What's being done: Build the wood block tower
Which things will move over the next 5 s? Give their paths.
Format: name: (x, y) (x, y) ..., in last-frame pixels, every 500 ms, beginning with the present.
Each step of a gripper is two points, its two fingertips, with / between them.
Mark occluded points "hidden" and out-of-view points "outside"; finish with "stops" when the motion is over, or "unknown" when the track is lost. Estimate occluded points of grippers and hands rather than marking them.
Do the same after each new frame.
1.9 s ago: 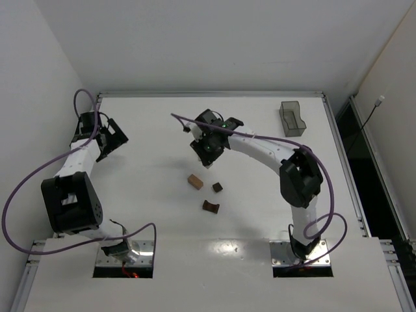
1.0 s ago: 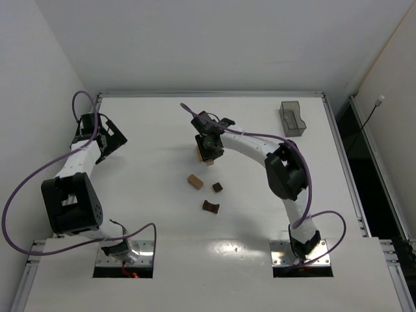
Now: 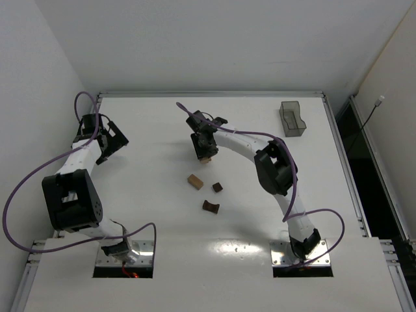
robot's left gripper: (109, 157)/(125, 144) (109, 157)/(126, 144) (109, 157)/(126, 144) (110, 157)/(127, 145) (110, 157)/(127, 144) (120, 154)/(139, 145) stops
robot's right gripper: (202, 158)/(206, 157) (202, 156)/(206, 155) (203, 154)/(207, 153) (202, 153)/(208, 152) (198, 156)/(210, 152) (204, 152)/(214, 142) (186, 189)/(190, 177) (193, 182)/(199, 171) (192, 184)/(197, 174) (192, 185)/(197, 176) (194, 182)/(194, 181)

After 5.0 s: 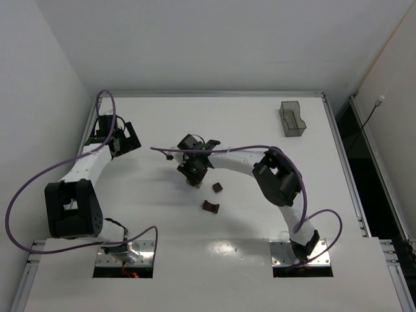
light wood block: (195, 181) (193, 151) (201, 140) (204, 143) (204, 145) stops
robot's left gripper: (118, 153)/(137, 145) (117, 154)/(136, 145) (116, 154)/(136, 145) (116, 154)/(136, 145) (116, 154)/(136, 145) (117, 155)/(136, 146) (118, 155)/(137, 147) (118, 155)/(137, 147) (118, 155)/(137, 147) (122, 153)/(142, 146) (131, 153)/(150, 148)
robot's right gripper: (194, 182)/(194, 181) (190, 150)/(194, 148) (197, 140)/(202, 138) (201, 142)/(205, 141) (201, 146)/(205, 145) (203, 147)/(207, 146) (202, 147)/(206, 146) (197, 149)/(212, 145) (200, 152)/(216, 144) (235, 196)/(236, 189) (240, 205)/(235, 196)

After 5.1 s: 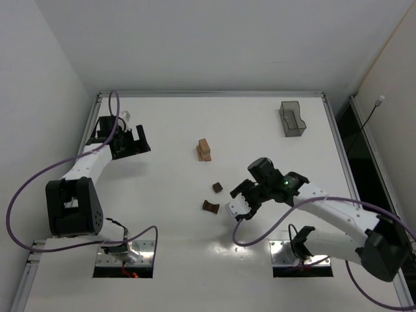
dark brown notched wood block: (211, 207) (211, 207) (211, 207) (211, 207) (211, 207) (211, 207) hidden hidden (196, 168) (208, 146) (221, 131)
robot's left gripper: (131, 153)/(150, 149) (134, 155)/(152, 150) (135, 156)/(153, 151) (135, 156)/(153, 151) (135, 156)/(153, 151) (136, 156)/(154, 151) (135, 156)/(154, 151) (133, 157)/(152, 152) (138, 143)/(156, 146) (161, 139)/(181, 155) (193, 147)/(207, 170)
robot's right gripper: (238, 206)/(232, 196) (223, 203)/(216, 198) (224, 213)/(216, 209) (218, 210)/(210, 206) (218, 211)/(213, 209) (216, 212)/(213, 211) (213, 212)/(212, 212) (195, 191)/(195, 191) (195, 168)/(195, 167) (216, 131)/(215, 130) (222, 126)/(222, 126)

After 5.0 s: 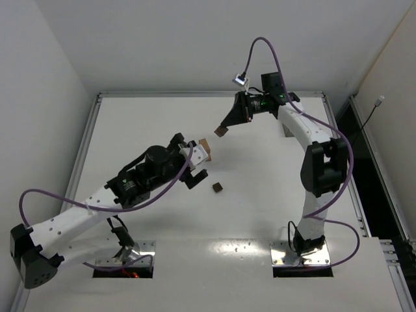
dark brown notched wood block: (221, 131) (220, 133) (217, 139) (217, 149) (216, 153) (214, 152) (209, 149) hidden hidden (237, 166) (237, 173)
robot's left gripper: (193, 147)/(207, 170) (200, 152)/(217, 174) (200, 151)/(218, 169) (209, 150)/(221, 161) (210, 146)/(221, 156) (215, 149)/(220, 154) (209, 148)/(214, 153) (235, 165)/(239, 170) (239, 170)/(243, 172) (237, 166)/(242, 167) (238, 173)/(243, 173)
robot's right gripper: (222, 126)/(222, 126) (221, 127)/(221, 127) (218, 132)/(217, 132) (217, 142)/(217, 142) (216, 148)/(216, 148) (214, 147)/(214, 147) (224, 137)/(222, 137) (258, 109)/(263, 106) (289, 118)/(306, 110) (294, 125)/(313, 117) (289, 131)/(306, 123)

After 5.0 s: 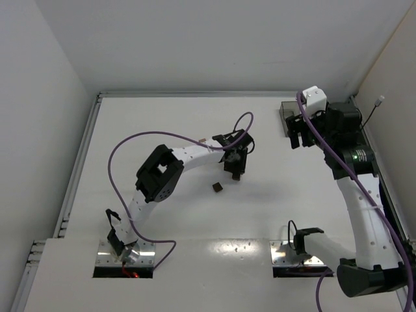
robot's left gripper: (238, 173)/(243, 173) (233, 169)/(248, 172) (242, 142)/(265, 151) (173, 123)/(198, 124) (128, 122)/(154, 115) (121, 127)/(146, 118) (124, 128)/(148, 120) (128, 130)/(151, 122) stops
robot's right gripper: (288, 131)/(306, 123) (289, 131)/(306, 124) (291, 147)/(307, 144) (259, 172)/(267, 172) (233, 161)/(243, 159) (231, 178)/(240, 176) (229, 180)/(240, 180) (230, 167)/(239, 167) (234, 173)/(244, 173) stops

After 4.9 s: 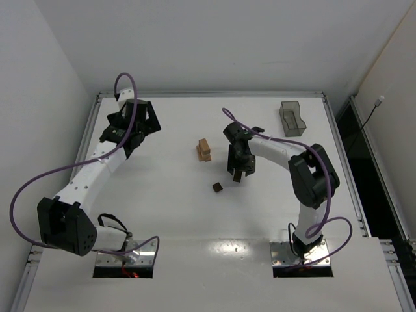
dark brown notched wood block: (238, 174) (238, 174) (238, 174) (237, 166) (246, 146) (238, 132) (223, 133) (212, 138) (206, 139) stops
robot's right gripper: (233, 174)/(243, 175) (233, 175)/(242, 176) (235, 175)/(239, 176) (234, 173)/(239, 173) (249, 150)/(253, 149) (239, 127)/(242, 125) (222, 135)/(226, 133) (209, 142)/(213, 141) (204, 143)/(208, 142) stops

